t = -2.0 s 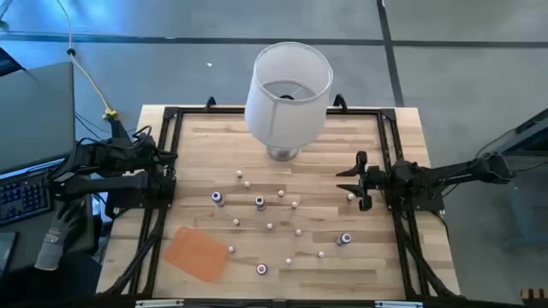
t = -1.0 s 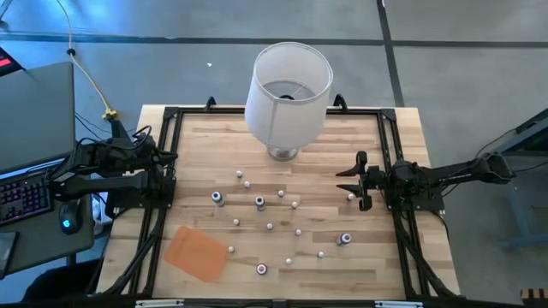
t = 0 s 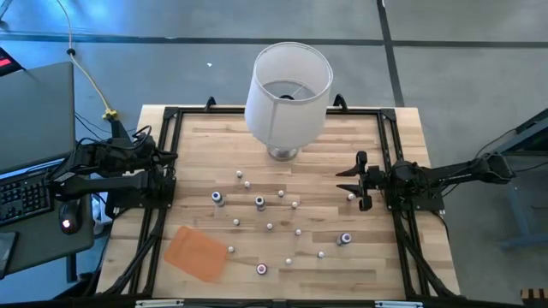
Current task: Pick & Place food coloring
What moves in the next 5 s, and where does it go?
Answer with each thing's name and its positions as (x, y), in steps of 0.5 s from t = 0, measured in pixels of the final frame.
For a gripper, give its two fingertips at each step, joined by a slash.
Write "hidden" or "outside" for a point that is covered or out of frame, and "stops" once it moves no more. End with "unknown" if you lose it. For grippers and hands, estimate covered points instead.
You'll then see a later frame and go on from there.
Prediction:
robot's left gripper: (179, 155)/(179, 156) (179, 155)/(179, 156) (179, 155)/(179, 156) (179, 155)/(179, 156) (179, 155)/(179, 156) (179, 155)/(179, 156) (179, 157)/(179, 157) (178, 153)/(178, 154) (186, 152)/(186, 152) (187, 154)/(188, 154) (209, 158)/(209, 159)
robot's right gripper: (336, 185)/(335, 175) (336, 185)/(335, 175) (336, 184)/(335, 175) (336, 185)/(335, 175) (336, 185)/(335, 175) (336, 185)/(335, 175) (336, 185)/(335, 175) (336, 185)/(336, 175) (340, 190)/(338, 180) (340, 172)/(342, 162) (342, 171)/(344, 162)

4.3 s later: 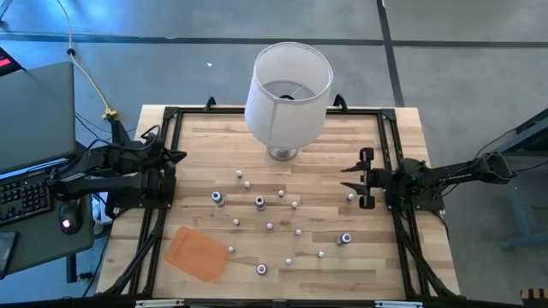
robot's left gripper: (187, 154)/(188, 154) (198, 157)/(198, 158) (217, 161)/(217, 166) (229, 176)/(228, 180) (218, 200)/(217, 204) (220, 192)/(220, 196) (219, 194)/(219, 198) (220, 194)/(220, 198) (219, 191)/(220, 195) stops
robot's right gripper: (340, 181)/(340, 171) (342, 167)/(344, 158) (340, 179)/(340, 170) (336, 175)/(337, 166) stops

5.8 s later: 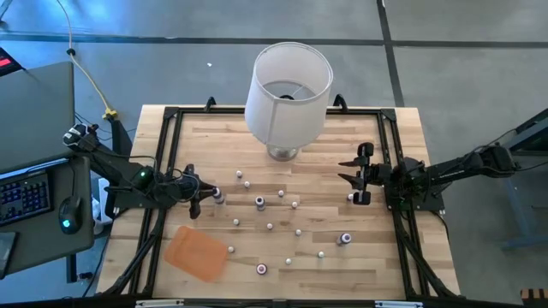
food coloring bottle: (218, 196) (217, 204) (211, 224) (209, 237) (203, 232) (197, 227) (197, 214) (199, 199) (207, 183) stops
orange plastic container: (196, 254) (196, 254) (196, 254) (197, 253) (198, 251) (200, 249) (199, 235) (199, 219) (206, 204) stops
robot's left gripper: (217, 189)/(217, 192) (221, 193)/(221, 194) (212, 225)/(211, 226) (203, 241)/(202, 242) (193, 228)/(193, 229) (195, 224)/(195, 224) (194, 200)/(194, 201) (199, 196)/(199, 197) (206, 179)/(206, 180) (209, 175)/(212, 179) (206, 168)/(210, 174)

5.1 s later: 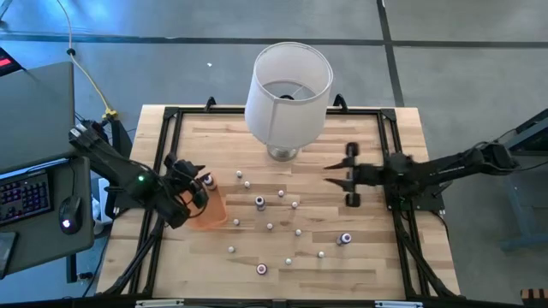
food coloring bottle: (260, 204) (260, 204) (260, 204) (260, 204) (260, 204) (260, 204) (244, 198) (225, 193) (217, 189) (209, 185) (204, 183)
robot's left gripper: (206, 167)/(210, 172) (202, 156)/(206, 162) (202, 156)/(206, 162) (202, 156)/(206, 162) (202, 156)/(206, 162) (202, 156)/(206, 162) (202, 156)/(206, 162) (197, 143)/(202, 150) (184, 130)/(189, 136) stops
robot's right gripper: (323, 178)/(323, 169) (277, 195)/(276, 187) (258, 200)/(258, 192) (258, 201)/(258, 193) (258, 201)/(258, 194) (258, 200)/(258, 196) (253, 196)/(253, 194) (219, 197)/(219, 195) (198, 189)/(198, 187) (199, 182)/(200, 181) (201, 181)/(201, 176)

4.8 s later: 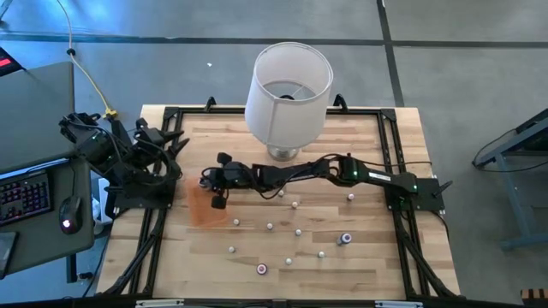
food coloring bottle: (343, 240) (343, 240) (343, 240) (343, 240) (343, 240) (343, 240) (344, 238) (344, 235) (330, 222) (311, 210) (271, 202)
robot's left gripper: (185, 132)/(190, 138) (186, 133)/(190, 139) (186, 135)/(190, 141) (188, 140)/(192, 146) (192, 150)/(196, 155) (200, 157)/(204, 162) (201, 156)/(205, 161) (201, 156)/(205, 161) (201, 156)/(205, 161) (200, 154)/(204, 159) (198, 149)/(203, 154)
robot's right gripper: (201, 182)/(202, 179) (201, 182)/(201, 176) (194, 189)/(194, 179) (246, 185)/(246, 176) (320, 217)/(320, 208) (335, 238)/(335, 230) (338, 237)/(337, 230) (340, 234)/(339, 227) (335, 223)/(335, 222) (305, 194)/(305, 192) (231, 185)/(231, 182)

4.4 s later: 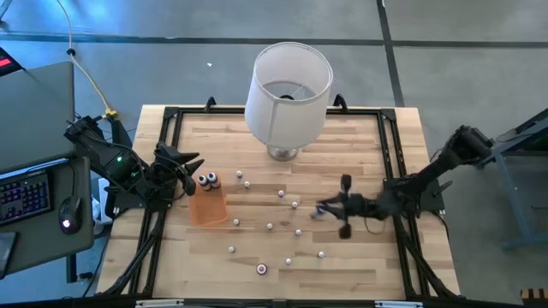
food coloring bottle: (319, 211) (279, 203) (239, 195) (199, 187) (202, 187) (205, 187) (206, 187) (214, 188) stops
robot's left gripper: (200, 154)/(204, 160) (199, 152)/(204, 157) (194, 139)/(199, 145) (195, 142)/(200, 147) (196, 144)/(201, 150) (196, 145)/(201, 150) (196, 145)/(201, 150) (197, 147)/(202, 152) (198, 150)/(203, 156) stops
robot's right gripper: (316, 205)/(316, 203) (245, 182)/(245, 180) (195, 195)/(195, 193) (190, 186)/(190, 185) (194, 190)/(194, 189) (201, 185)/(201, 183) (200, 186)/(201, 179) (220, 197)/(219, 189) (272, 265)/(267, 257) (283, 248)/(280, 240) (293, 235)/(291, 227)

